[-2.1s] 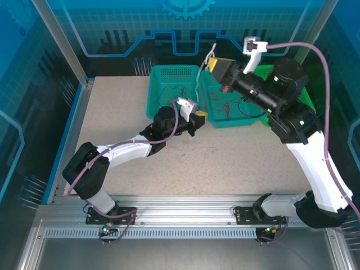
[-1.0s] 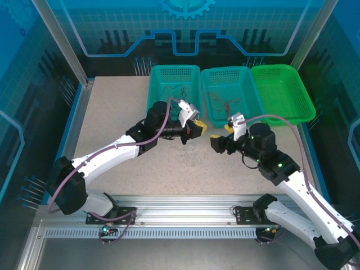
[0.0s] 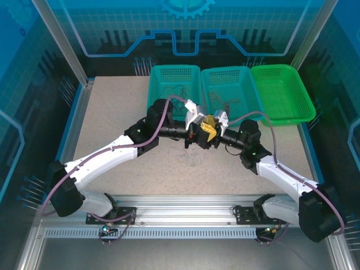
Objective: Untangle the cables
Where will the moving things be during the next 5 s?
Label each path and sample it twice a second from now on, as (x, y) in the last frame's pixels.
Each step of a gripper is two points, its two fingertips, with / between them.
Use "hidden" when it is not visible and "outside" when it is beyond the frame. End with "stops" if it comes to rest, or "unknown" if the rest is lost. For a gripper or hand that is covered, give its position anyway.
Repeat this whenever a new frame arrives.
white cable: (209, 127) (224, 117) (240, 106) (255, 96) (284, 83) (283, 99) (283, 104) stops
white cable: (193, 154) (193, 154) (193, 154) (193, 154) (193, 154) (193, 154) (193, 154) (193, 154) (196, 154) (220, 141) (260, 129)
white cable: (188, 155) (188, 155) (188, 155) (188, 155) (188, 155) (188, 155) (188, 155) (188, 155) (188, 155) (191, 152) (178, 154)
robot's left gripper: (216, 133)/(216, 134) (216, 133)/(216, 133) (214, 132)/(214, 133) (201, 132)/(205, 149) (202, 131)/(208, 147) (189, 132)/(201, 139) (178, 141)/(194, 142) (182, 141)/(198, 141) (183, 145)/(190, 144) (182, 146)/(182, 146) (163, 144)/(163, 144)
robot's right gripper: (194, 133)/(202, 120) (198, 133)/(206, 118) (200, 117)/(200, 117) (268, 78)/(269, 78) (284, 72)/(289, 78) (271, 85)/(284, 93) (245, 107)/(257, 113) (208, 150)/(221, 152) (214, 153)/(214, 153) (236, 138)/(237, 138) (276, 125)/(276, 125)

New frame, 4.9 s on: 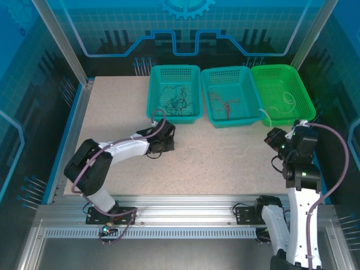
white cable: (257, 137) (272, 98) (267, 54) (246, 41) (244, 40) (240, 72) (254, 80) (265, 86) (266, 87) stops
white cable: (181, 154) (168, 155) stops
robot's left gripper: (167, 145)/(167, 145) (150, 149)/(157, 148) (142, 135)/(158, 133) (145, 135)/(160, 134) (148, 138)/(163, 137) (155, 142)/(169, 140) (159, 142)/(172, 140) (159, 140)/(173, 138) (155, 136)/(169, 135) (141, 142)/(157, 140) (152, 148)/(163, 145)
robot's right gripper: (272, 131)/(272, 131) (292, 87)/(292, 87) (282, 28)/(282, 28) (241, 23)/(241, 23) (238, 27)/(238, 26) (232, 54)/(232, 54) (281, 65)/(281, 65) (270, 87)/(287, 80) (262, 82)/(278, 89) (219, 108)/(233, 111) (178, 150)/(194, 146)

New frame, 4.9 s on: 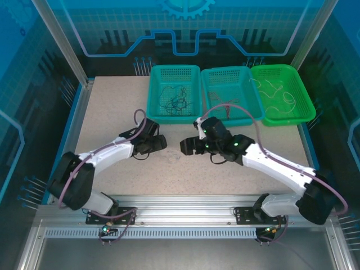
white cable: (168, 155) (171, 152) (173, 149) (196, 144) (244, 115) (267, 102) (278, 101) (281, 107) stops
robot's left gripper: (150, 147)/(162, 144) (160, 151)/(160, 151) (156, 146)/(157, 146) (154, 142)/(166, 139) (156, 130)/(169, 130) (158, 132)/(172, 135) (140, 133)/(159, 133) (126, 134)/(146, 131) (116, 139)/(137, 136) (118, 129)/(137, 129) (113, 128)/(132, 126)
robot's right gripper: (182, 145)/(197, 142) (168, 159)/(183, 153) (189, 150)/(189, 150) (207, 140)/(207, 140) (258, 103)/(258, 104) (282, 80)/(282, 80) (272, 80)/(278, 95) (271, 99)/(284, 113) (249, 126)/(269, 131) (233, 132)/(251, 130) (231, 128)/(250, 125)

